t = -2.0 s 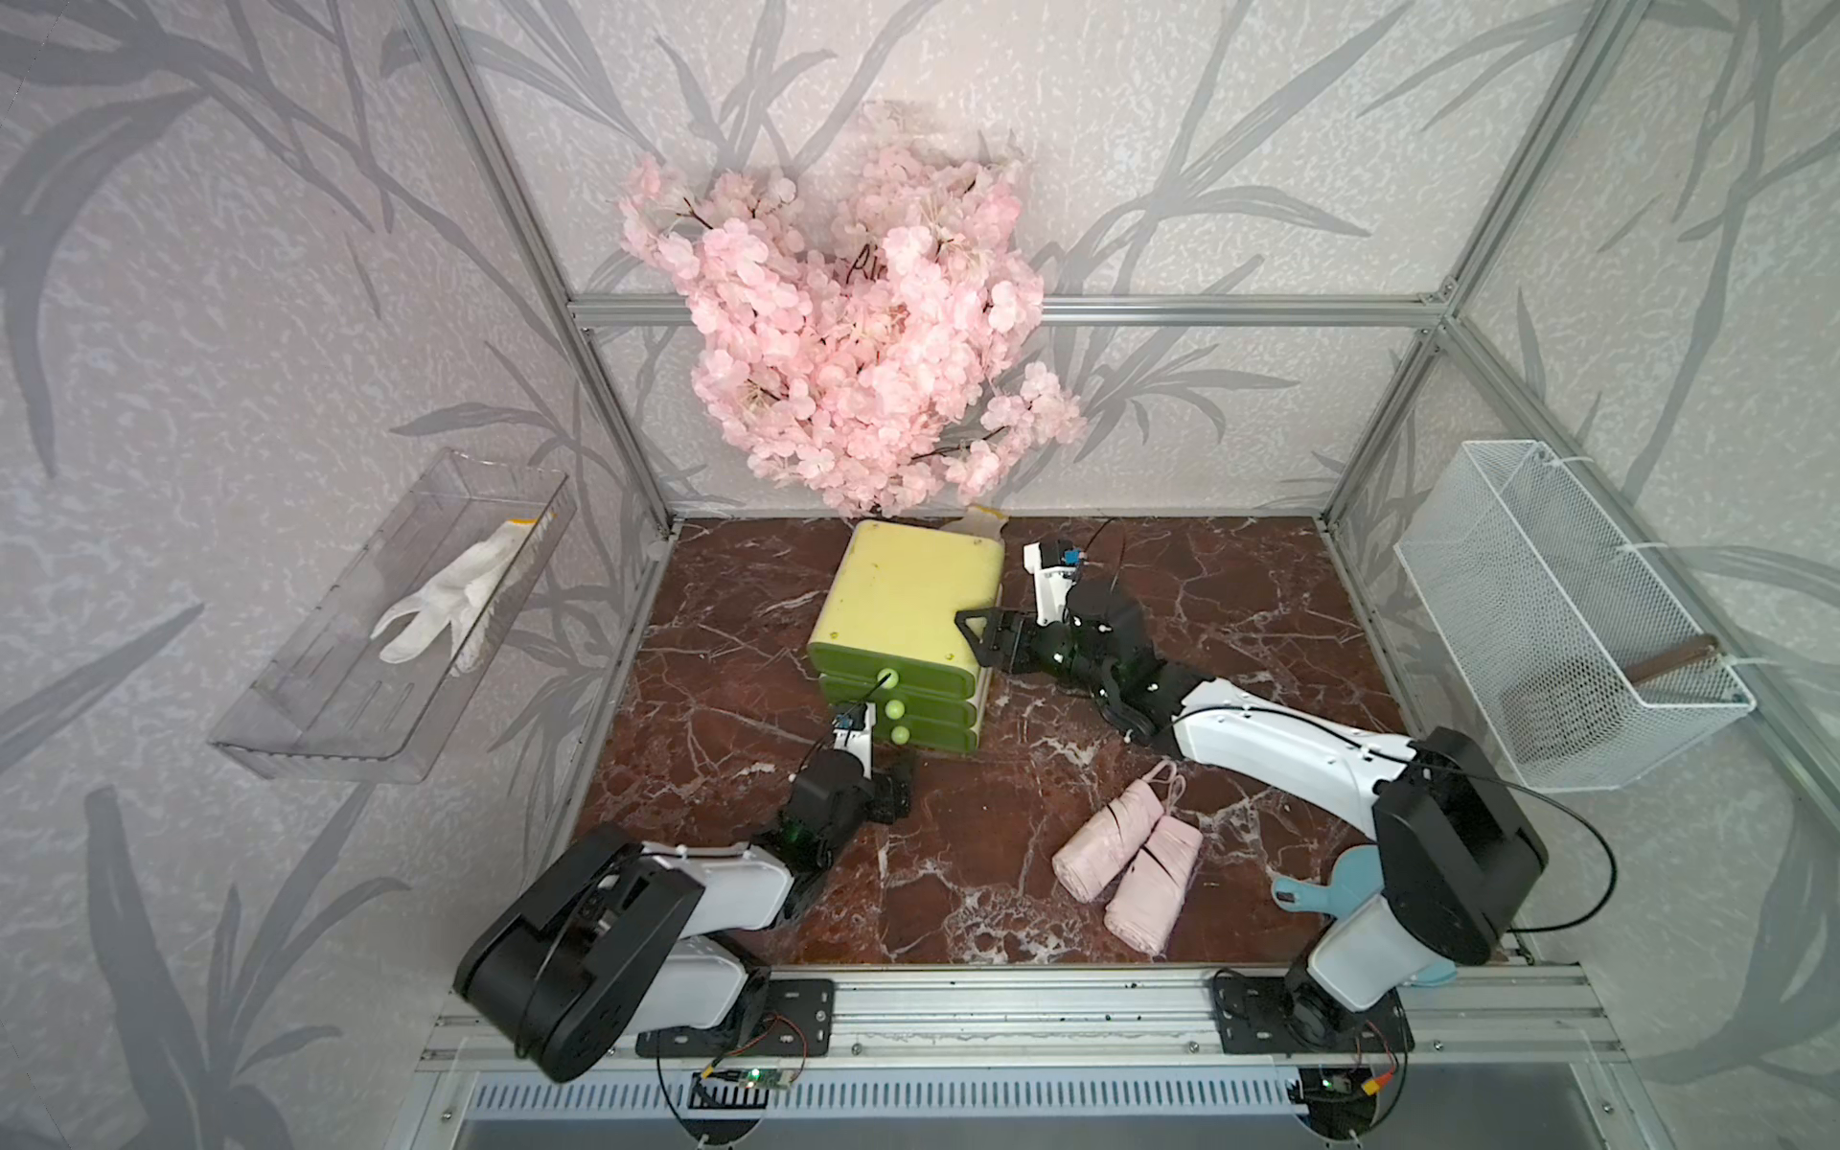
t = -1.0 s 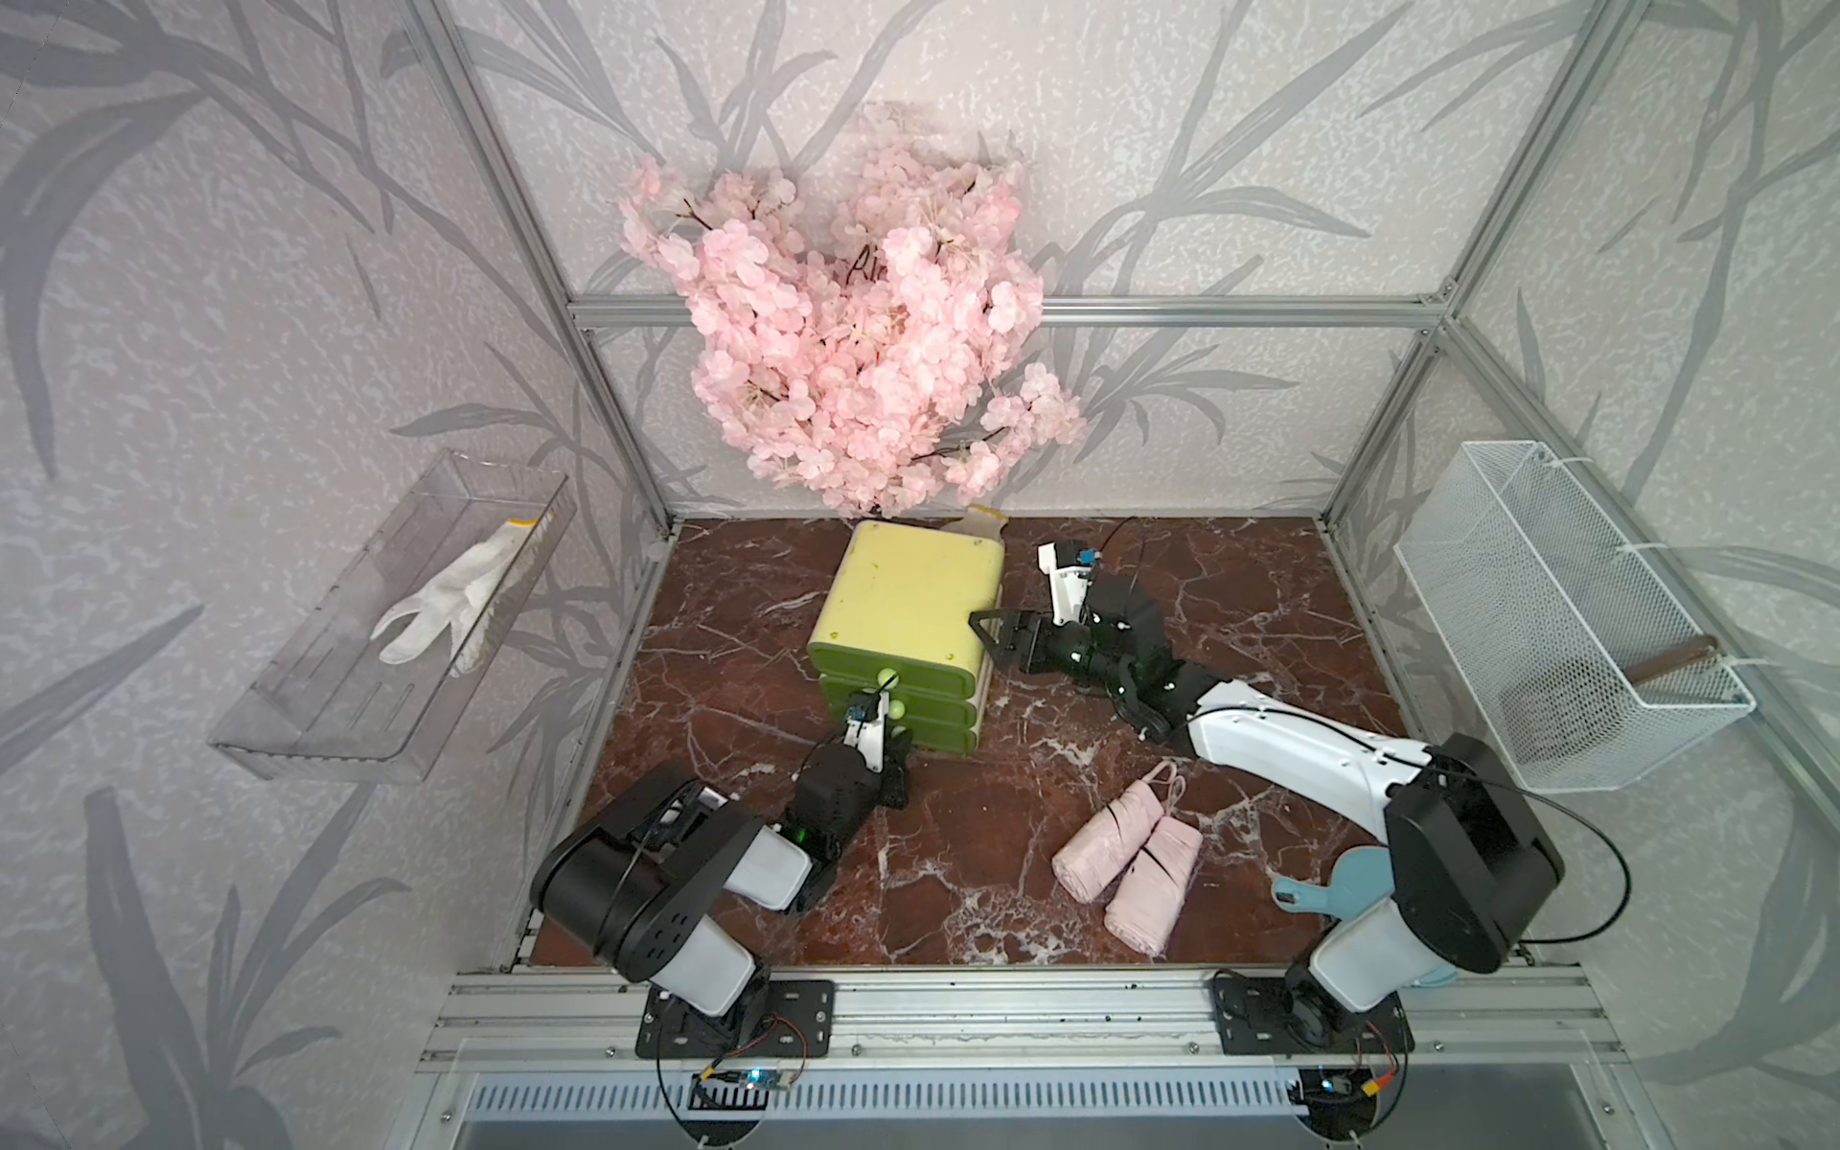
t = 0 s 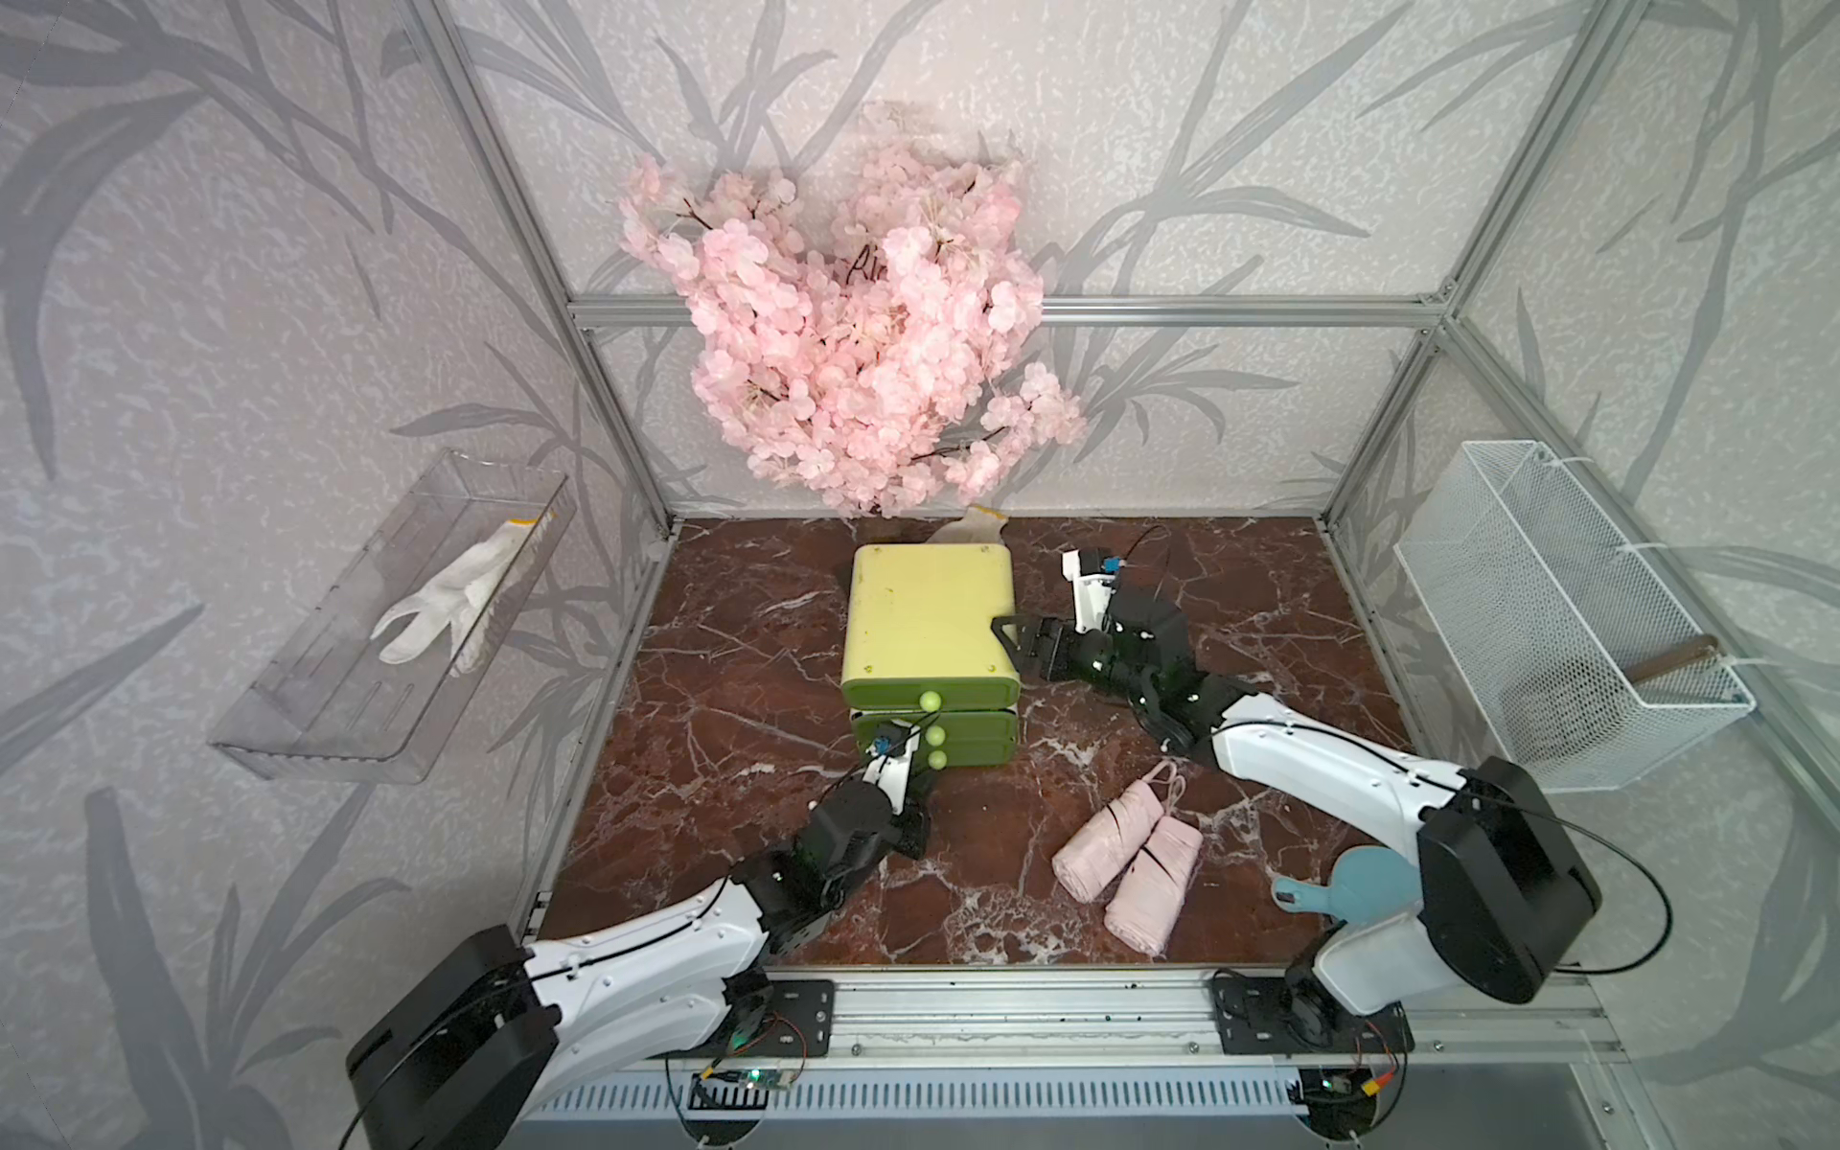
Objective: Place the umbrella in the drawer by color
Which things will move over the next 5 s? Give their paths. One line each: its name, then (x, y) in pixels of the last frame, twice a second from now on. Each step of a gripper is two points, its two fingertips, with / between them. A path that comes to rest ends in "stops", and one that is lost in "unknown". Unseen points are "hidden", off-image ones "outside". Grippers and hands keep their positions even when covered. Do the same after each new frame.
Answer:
green drawer cabinet: (931, 650) (931, 650) (935, 650) (942, 650) (967, 650) stops
green drawer with round knob: (937, 747) (937, 747) (937, 747) (943, 747) (974, 747) (978, 746) (975, 745) (975, 745) (975, 745) (982, 757) (993, 774)
green drawer with beige umbrella: (934, 727) (934, 727) (934, 727) (941, 727) (976, 725) (979, 723) (975, 722) (975, 722) (975, 722) (980, 731) (990, 742)
robot's left gripper: (919, 770)/(934, 776) (839, 707)/(884, 708) (831, 626)/(895, 610) (857, 630)/(914, 620) (890, 642)/(949, 639) (884, 643)/(945, 642) stops
robot's right gripper: (994, 623)/(1037, 623) (1019, 707)/(1065, 692) (948, 798)/(980, 786) (974, 771)/(998, 774) (998, 748)/(1023, 754) (983, 746)/(1010, 752) (970, 757)/(994, 762) (968, 750)/(988, 755) (969, 743)/(980, 747) (983, 770)/(994, 772) (993, 791)/(1005, 792)

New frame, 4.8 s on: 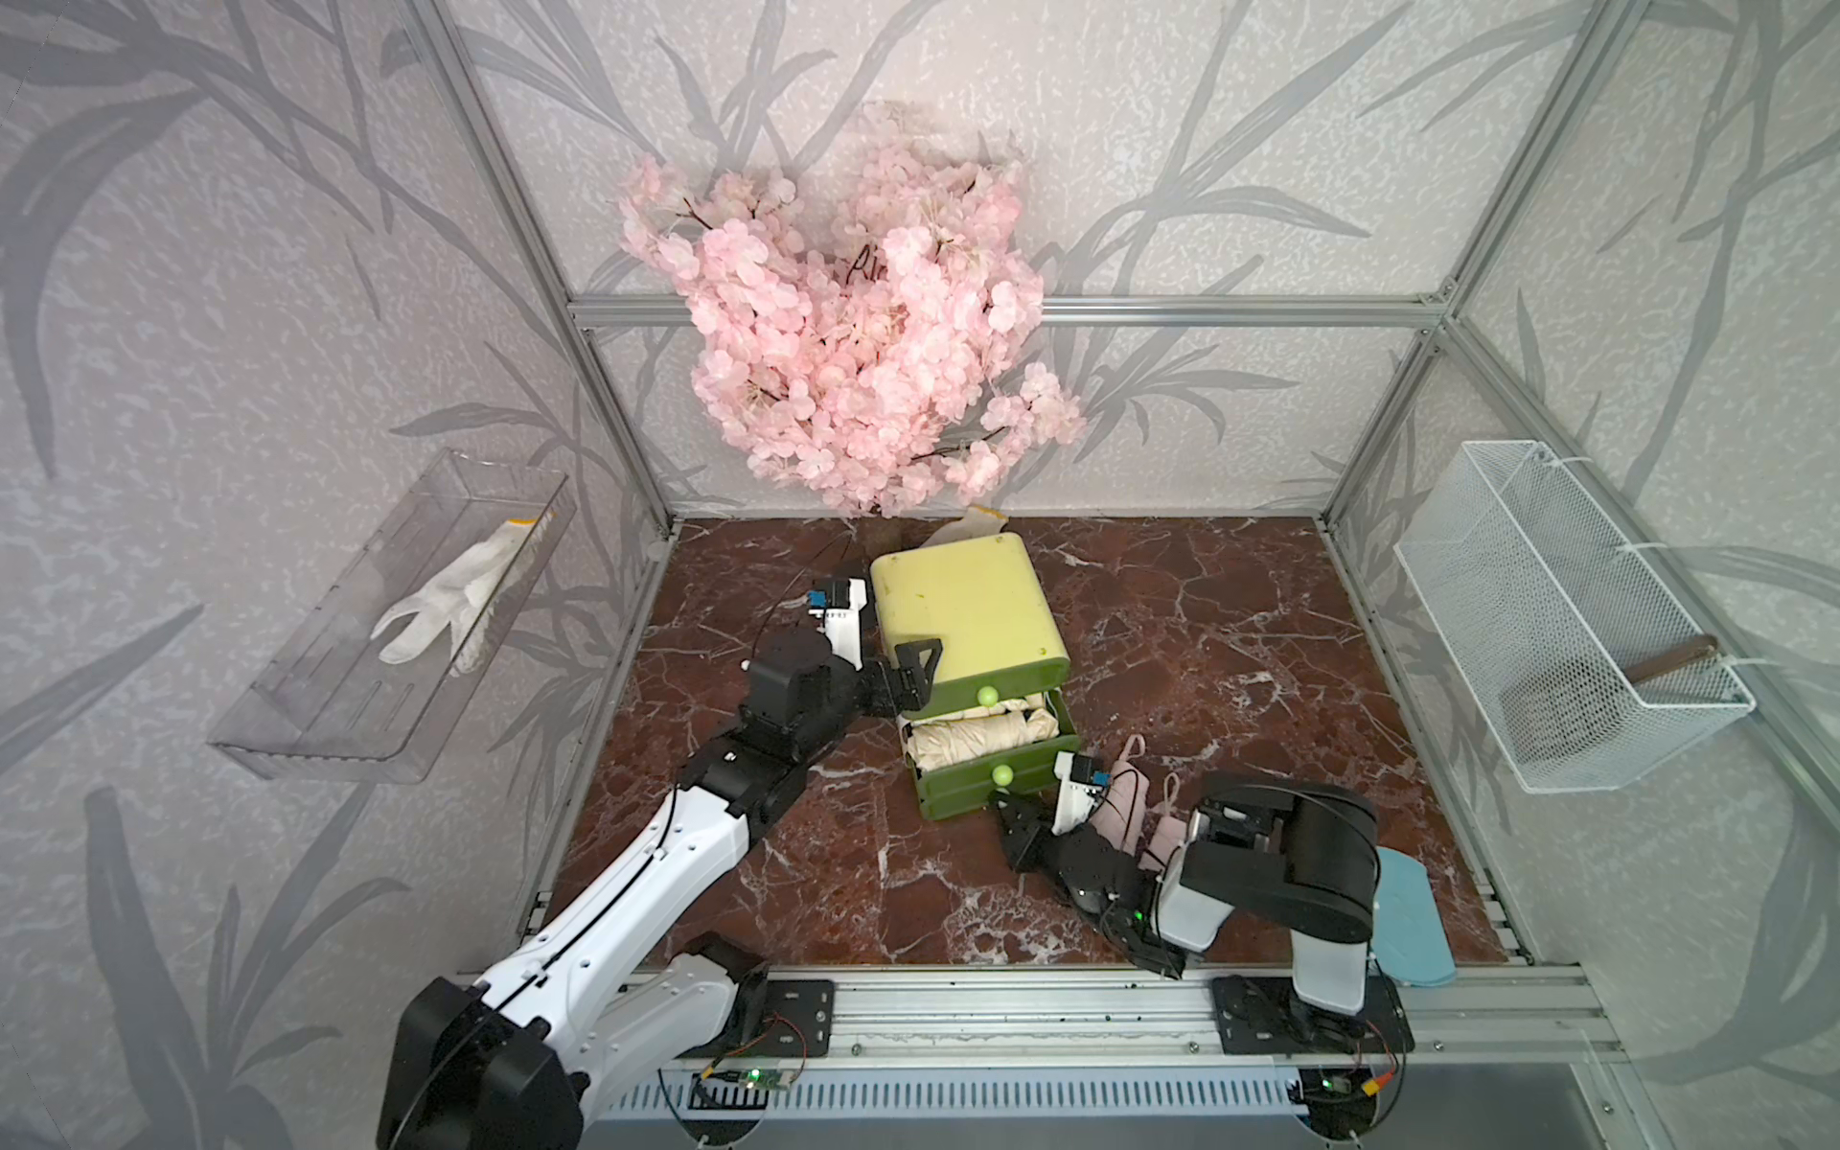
green drawer with beige umbrella: (989, 745) (992, 739) (992, 739) (989, 717) (986, 701) stops
robot's left gripper: (876, 644)/(939, 645) (846, 677)/(913, 686) (882, 778)/(949, 809) (869, 731)/(940, 754) (862, 696)/(935, 712) (865, 686)/(937, 701) (864, 685)/(937, 701) (864, 686)/(937, 700) (862, 680)/(936, 694) (859, 693)/(929, 706) (866, 704)/(935, 717)
robot's right gripper: (992, 797)/(1003, 798) (992, 785)/(1004, 786) (992, 782)/(1003, 784) (1000, 781)/(1011, 783) (1002, 789)/(1013, 792) (1004, 803)/(1016, 805) (1005, 824)/(1018, 825) (1008, 839)/(1029, 838) (1037, 805)/(1087, 793) (1115, 797)/(1170, 798) (1097, 796)/(1149, 802)

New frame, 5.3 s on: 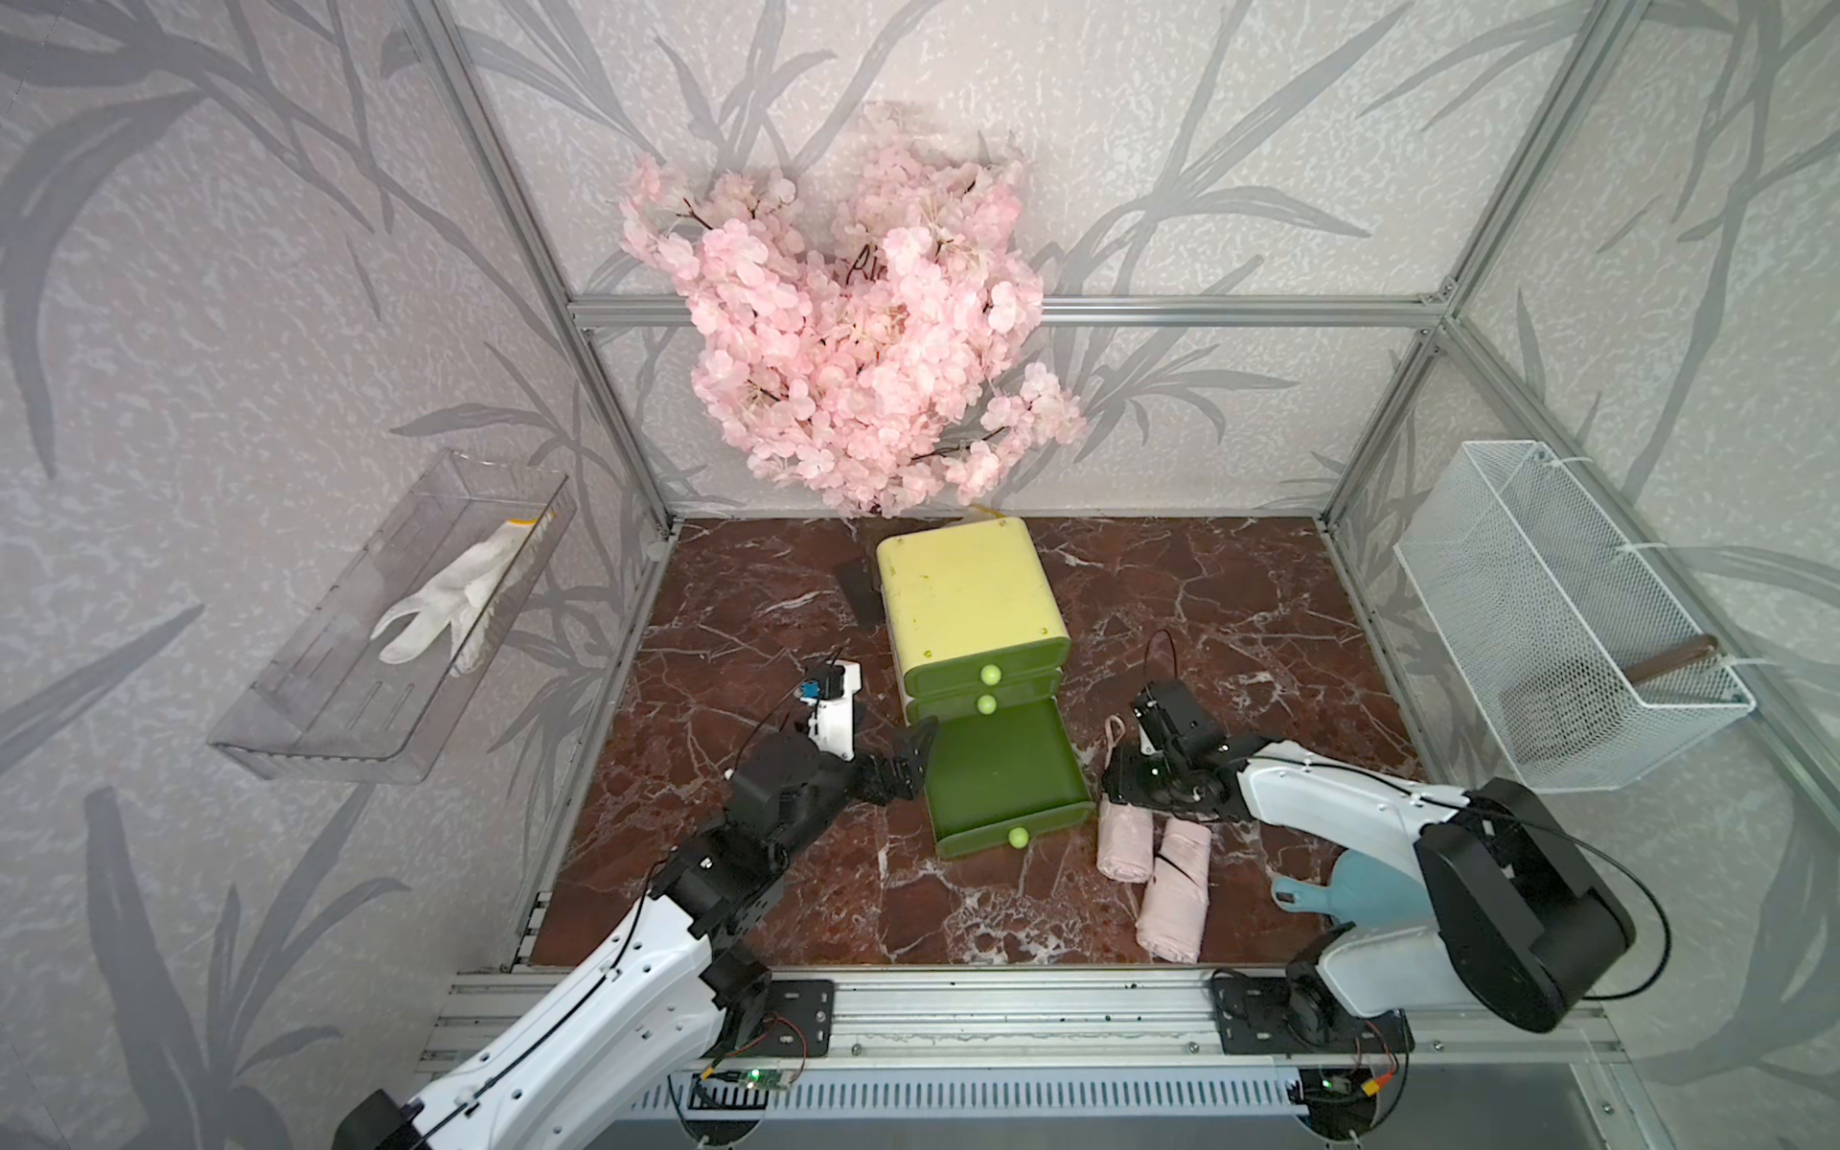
folded pink umbrella: (1127, 816) (1173, 739) hidden hidden hidden hidden (1003, 802) stops
robot's left gripper: (865, 707)/(933, 721) (864, 708)/(932, 723) (815, 709)/(888, 716) (788, 718)/(862, 716) (782, 720)/(855, 717) (770, 721)/(843, 717) (766, 725)/(839, 720) (766, 725)/(839, 720) (766, 725)/(839, 720) (776, 724)/(848, 722) (886, 716)/(953, 743)
robot's right gripper: (1105, 782)/(1140, 788) (1145, 702)/(1178, 698) (1028, 710)/(1041, 668) (1045, 765)/(1036, 726) (1013, 782)/(1001, 746) (991, 809)/(980, 772) (981, 824)/(970, 787) (973, 828)/(963, 784) (975, 824)/(964, 769) (1002, 786)/(1013, 717) (1165, 765)/(1246, 764)

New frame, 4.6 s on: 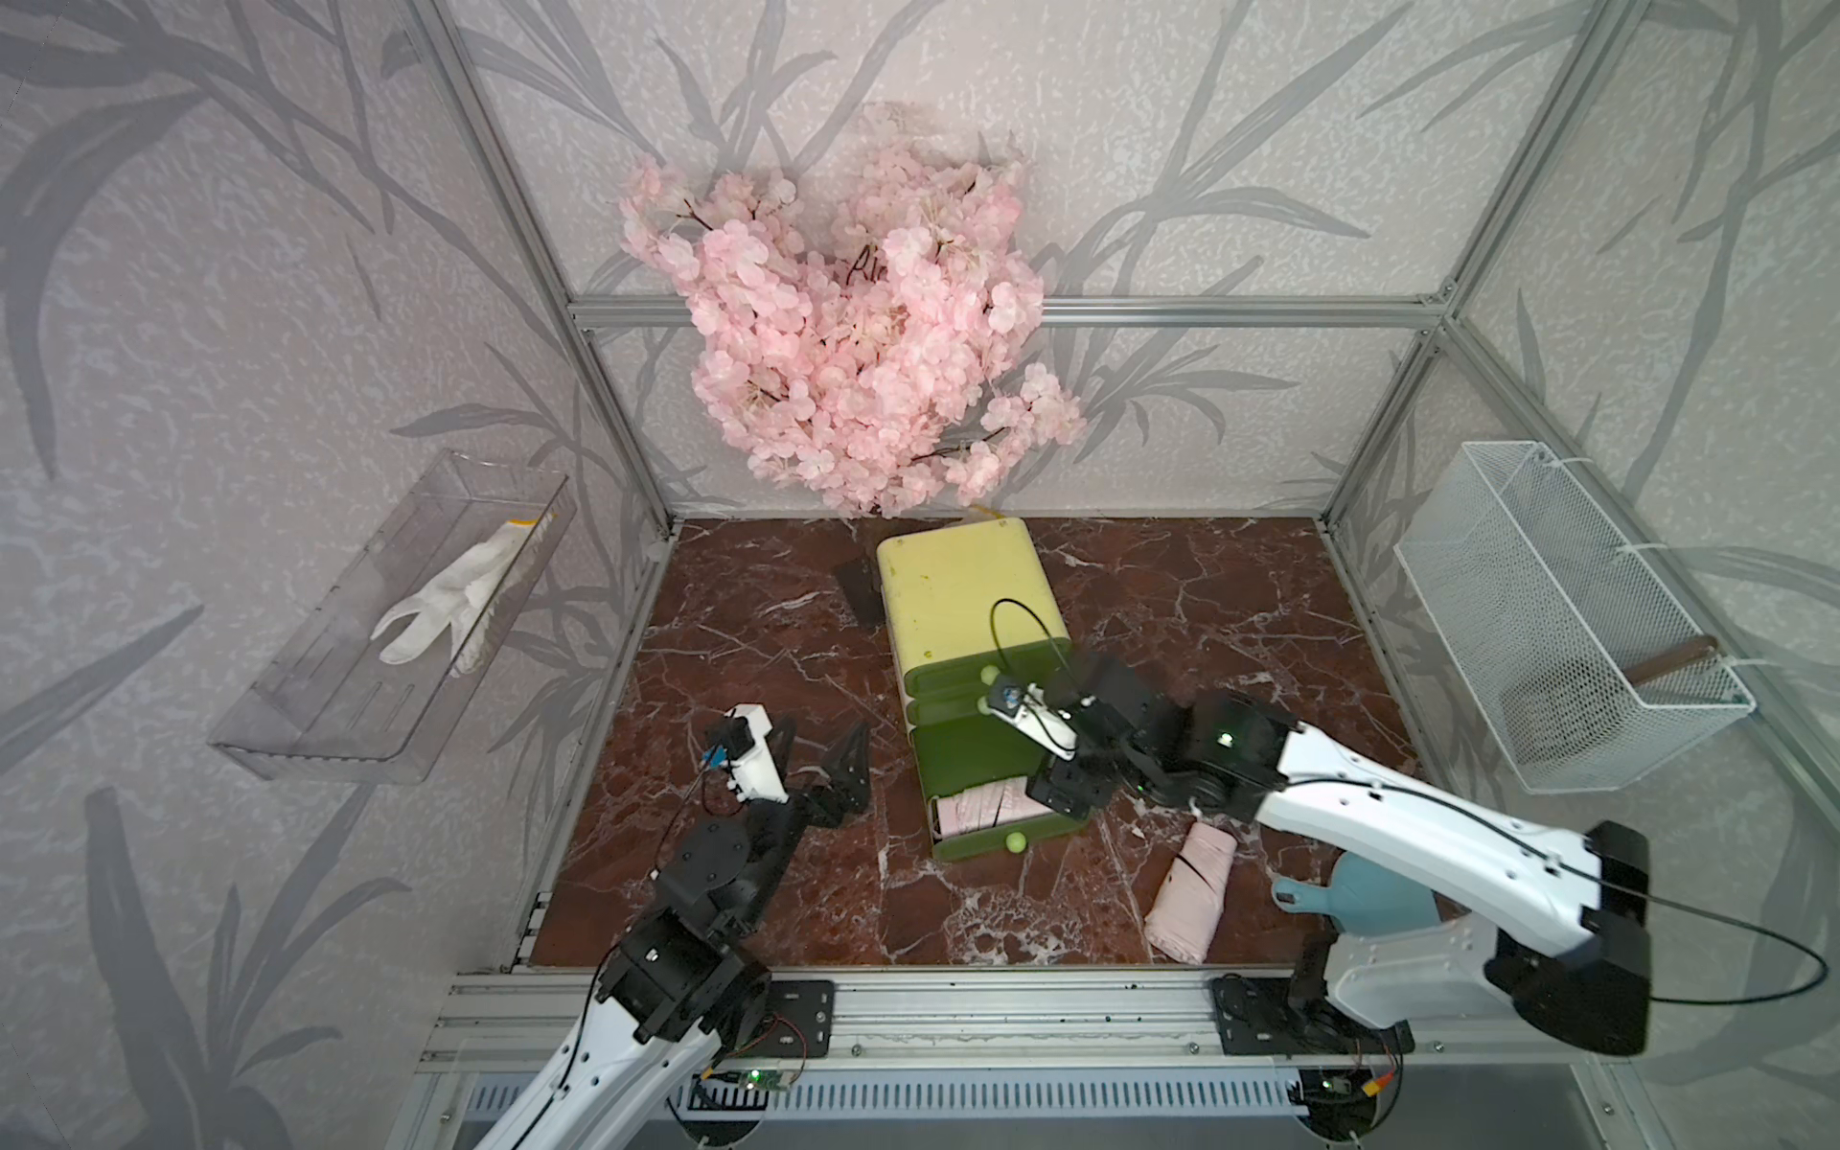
folded pink umbrella: (1190, 891) (1190, 891) (1190, 891) (1182, 830) (1163, 734) (1149, 721) (1124, 728) (995, 743) (962, 768) (988, 767) (991, 765)
robot's left gripper: (797, 718)/(868, 722) (900, 719)/(966, 754) (909, 719)/(973, 762) (923, 721)/(985, 767) (1050, 718)/(1103, 791) (1108, 711)/(1154, 772) (1106, 722)/(1116, 733) (971, 753)/(983, 766) (949, 764)/(957, 780) (977, 760)/(981, 777) (990, 755)/(995, 771)
robot's right gripper: (1033, 774)/(1071, 693) (1164, 819)/(1243, 834) (1162, 855)/(1228, 886) (1167, 801)/(1201, 811) (1161, 679)/(1185, 690) (1146, 680)/(1163, 690) (1149, 697)/(1179, 702) (1258, 715)/(1310, 708) (1255, 740)/(1309, 729) stops

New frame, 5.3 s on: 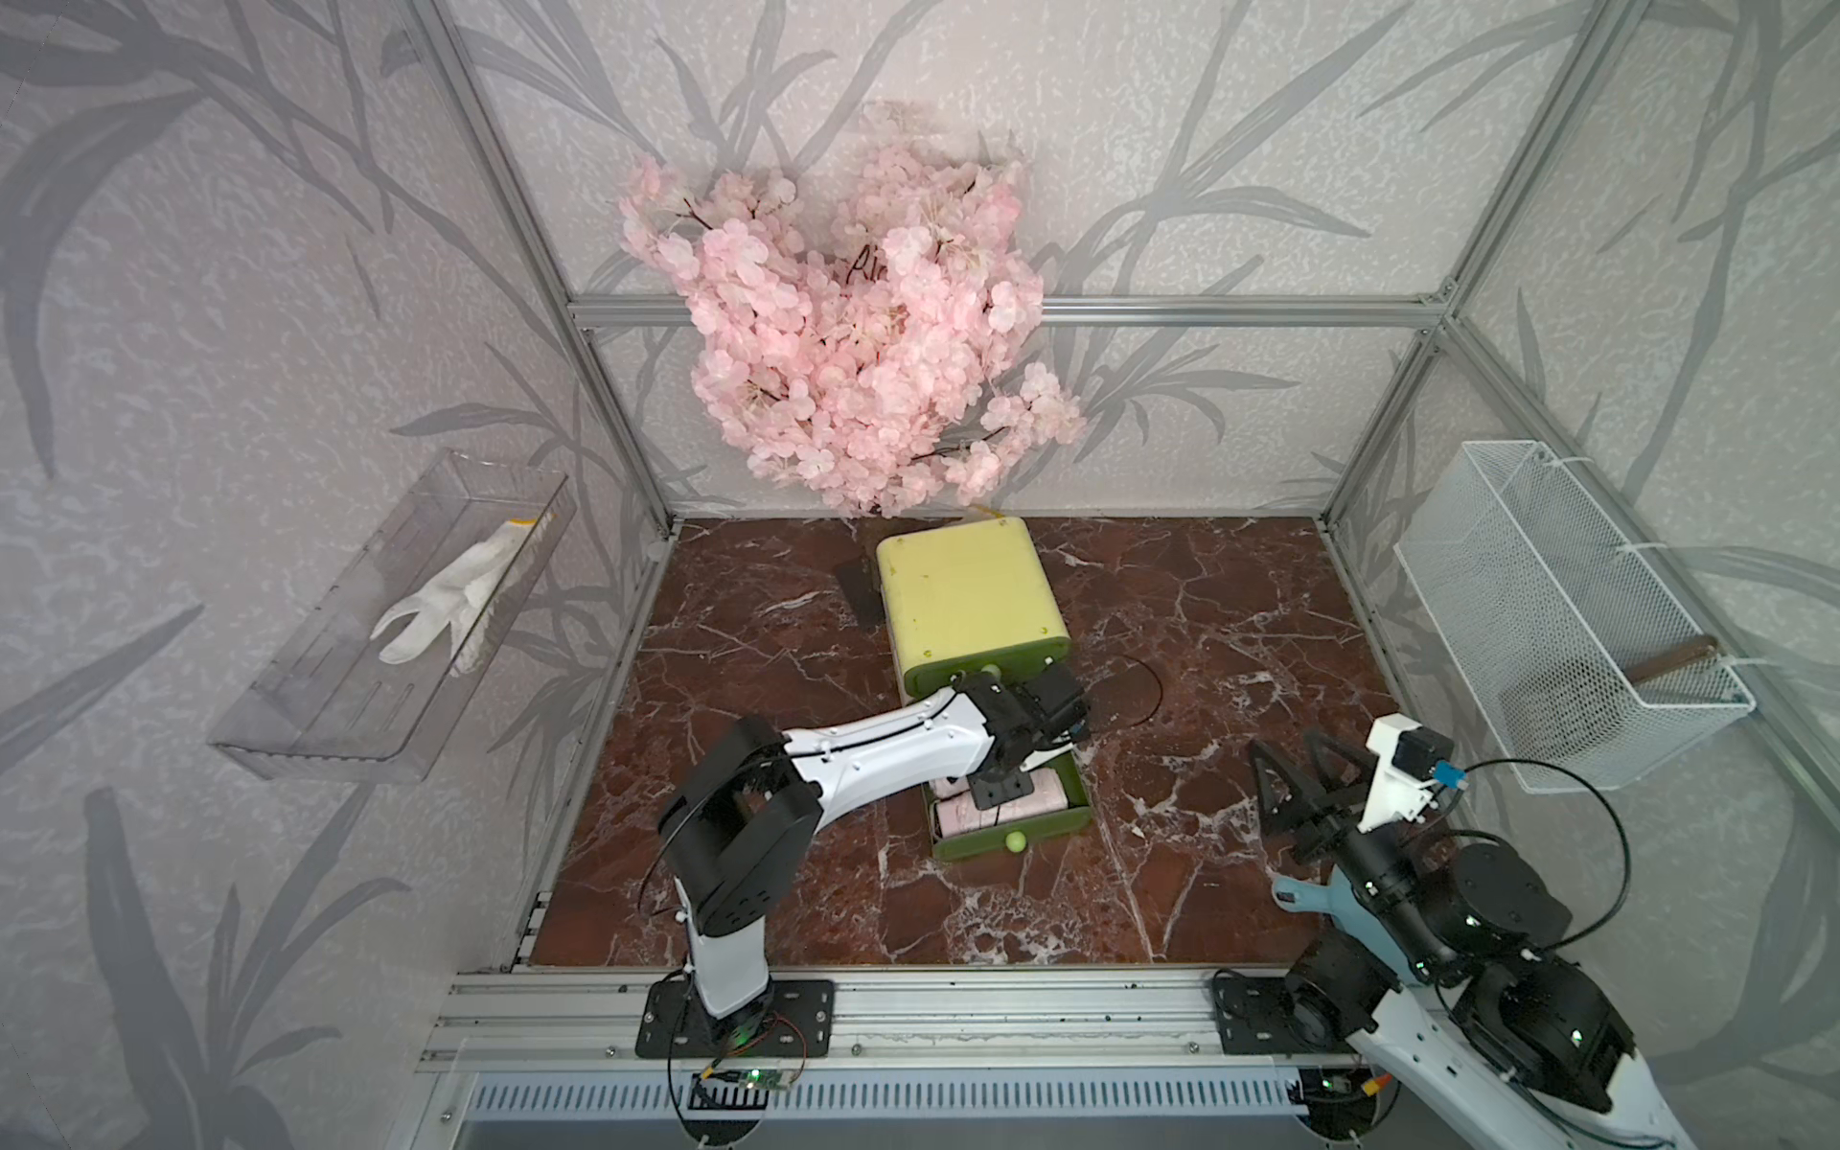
green drawer with round knob: (1000, 779) (1000, 779) (1000, 779) (1000, 779) (1000, 779) (994, 763) (987, 746) (981, 730) (976, 718) stops
folded pink umbrella: (1000, 802) (1000, 802) (1000, 802) (1000, 802) (1000, 802) (992, 772) (983, 742) hidden hidden hidden hidden
robot's left gripper: (981, 747)/(995, 788) (993, 699)/(1028, 757) (879, 609)/(960, 625) (861, 596)/(928, 584) (862, 596)/(927, 585) (869, 610)/(932, 601) (871, 611)/(933, 603) (872, 611)/(934, 604) (876, 611)/(937, 604) (865, 605)/(927, 599) (835, 615)/(901, 609)
robot's right gripper: (1247, 743)/(1299, 730) (1221, 745)/(1273, 733) (1136, 769)/(1180, 752) (1041, 845)/(1077, 822) (1023, 849)/(1055, 840) (998, 838)/(1018, 834) (990, 781)/(1006, 780) (973, 748)/(989, 748) (953, 736)/(969, 736) (962, 737)/(988, 735) (1051, 672)/(1103, 658)

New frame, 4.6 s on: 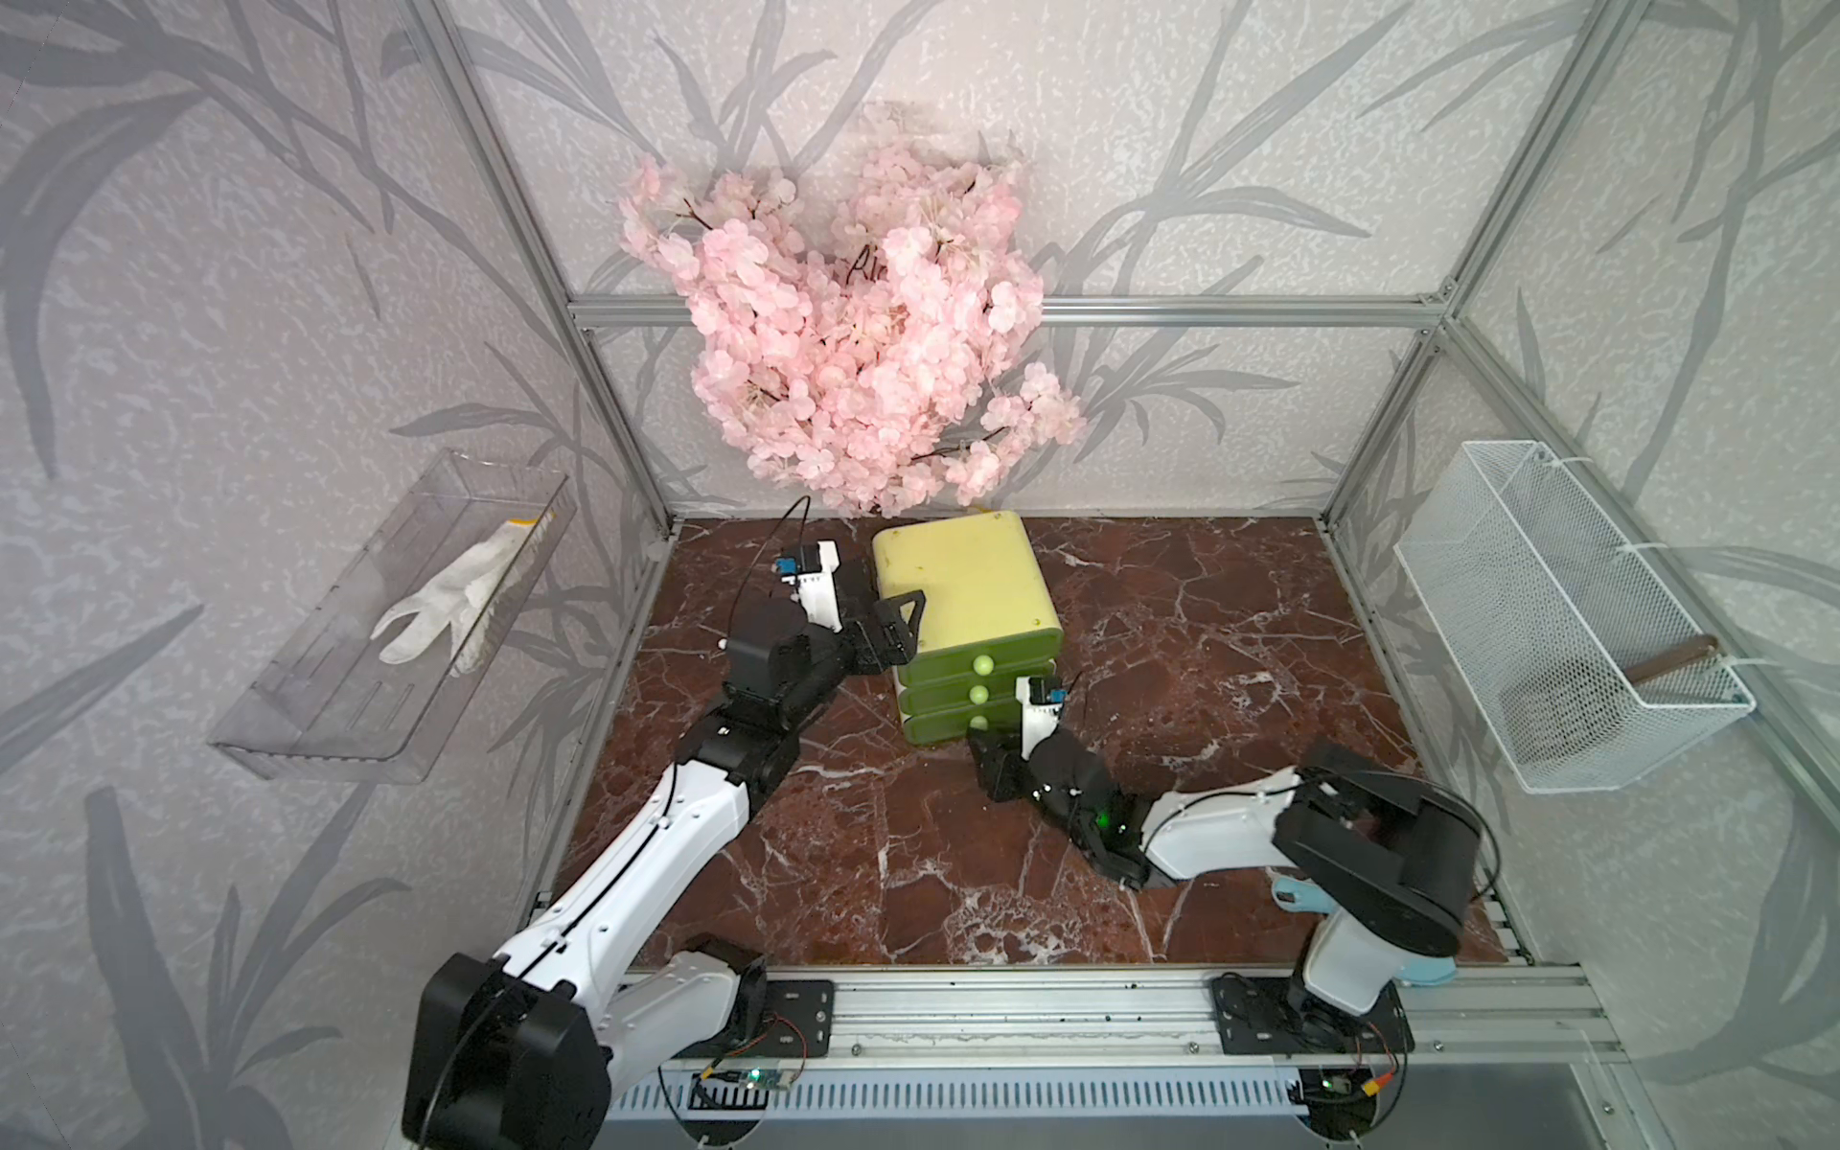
robot's left gripper: (858, 602)/(921, 597) (824, 620)/(889, 614) (729, 693)/(814, 711) (739, 718)/(823, 740) (740, 717)/(825, 739) (743, 714)/(828, 734) (752, 709)/(835, 729) (757, 707)/(839, 726) (772, 710)/(848, 720) (774, 671)/(853, 686) (777, 683)/(850, 697)
robot's right gripper: (969, 732)/(999, 727) (1089, 658)/(1166, 641) (1271, 681)/(1372, 701) (1228, 718)/(1310, 721) (1203, 696)/(1280, 695) (1209, 682)/(1285, 684) (1210, 662)/(1284, 666) stops

